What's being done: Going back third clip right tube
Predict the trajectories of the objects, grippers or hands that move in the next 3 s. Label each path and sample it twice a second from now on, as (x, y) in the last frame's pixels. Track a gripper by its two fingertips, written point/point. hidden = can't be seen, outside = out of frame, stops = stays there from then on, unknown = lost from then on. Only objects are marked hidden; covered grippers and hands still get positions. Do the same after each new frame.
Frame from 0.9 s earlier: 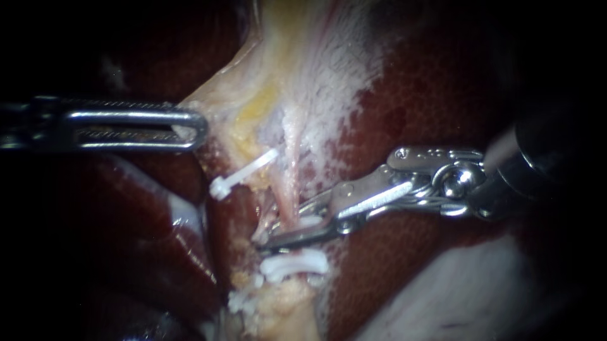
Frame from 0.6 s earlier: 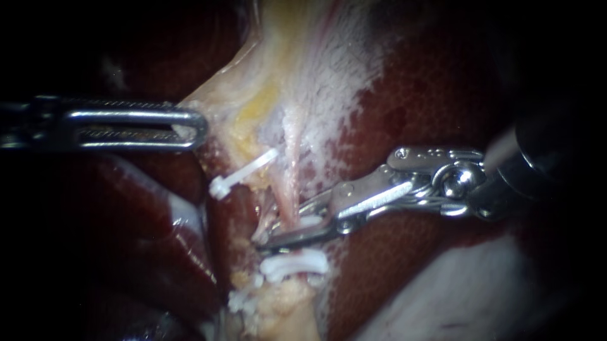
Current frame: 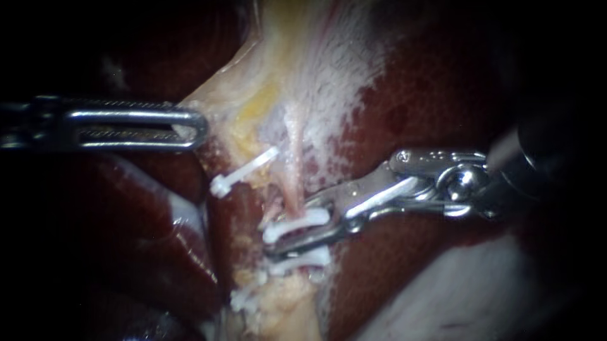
white surgical clip: (296, 224) (290, 220) (290, 220) (290, 219) (292, 217) (297, 214) (303, 213)
pale gallbladder tissue with tubes: (268, 117) (267, 117) (266, 116) (265, 114) (265, 112) (270, 112) (282, 121)
left gripper (grasping forceps): (205, 122)/(203, 135) (205, 122)/(203, 135) (202, 120)/(200, 134) (202, 118)/(200, 131) (202, 112)/(200, 126) (214, 113)/(212, 126) (243, 132)/(241, 142)
right gripper (clip applier): (272, 229)/(267, 253) (274, 192)/(279, 250) (302, 191)/(312, 249) (342, 177)/(351, 240) (368, 169)/(377, 235) stops

